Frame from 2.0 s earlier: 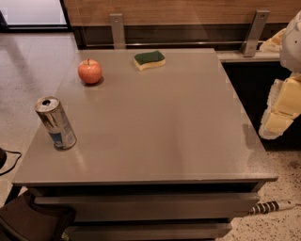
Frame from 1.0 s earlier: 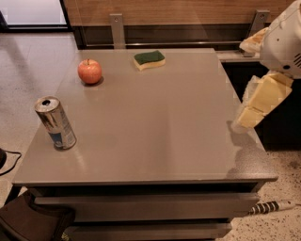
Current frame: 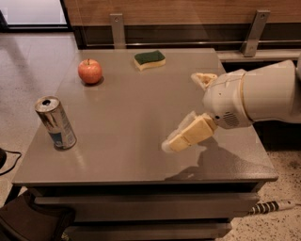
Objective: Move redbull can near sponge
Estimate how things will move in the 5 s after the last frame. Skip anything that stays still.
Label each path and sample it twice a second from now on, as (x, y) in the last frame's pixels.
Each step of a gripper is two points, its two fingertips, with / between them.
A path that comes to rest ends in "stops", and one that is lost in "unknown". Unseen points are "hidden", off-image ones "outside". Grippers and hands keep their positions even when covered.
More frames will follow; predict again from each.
robot gripper with yellow fingers: (165, 147)/(193, 76) (151, 148)/(183, 80) (138, 148)/(173, 84) (124, 150)/(161, 89) (108, 156)/(142, 96) (88, 156)/(122, 95) (71, 158)/(107, 97) (54, 160)/(96, 101) (37, 163)/(85, 104) (32, 149)/(61, 114) (38, 140)/(53, 121)

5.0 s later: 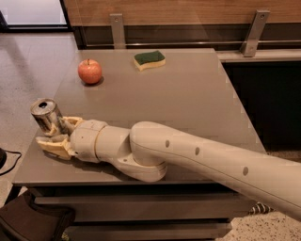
silver and blue Red Bull can: (53, 126) (54, 126) (56, 126) (79, 107) (119, 80) (143, 61) (156, 49) (156, 42) (154, 37) (156, 42) (160, 50)
robot gripper with yellow fingers: (38, 140)/(53, 121) (39, 137)/(53, 121) (41, 136)/(55, 119) (66, 118)/(79, 102) (105, 90)/(119, 77) (128, 73)/(142, 60) (141, 62)/(154, 50) (141, 52)/(154, 43) (140, 46)/(152, 38) (144, 52)/(156, 43) (149, 59)/(160, 50)

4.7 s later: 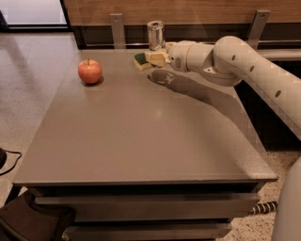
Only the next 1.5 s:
silver and blue Red Bull can: (157, 44) (162, 53) (162, 57) (161, 57)
robot gripper with yellow fingers: (145, 54)/(157, 44) (150, 61)/(162, 52) (151, 64)/(162, 55) (150, 64)/(161, 56)

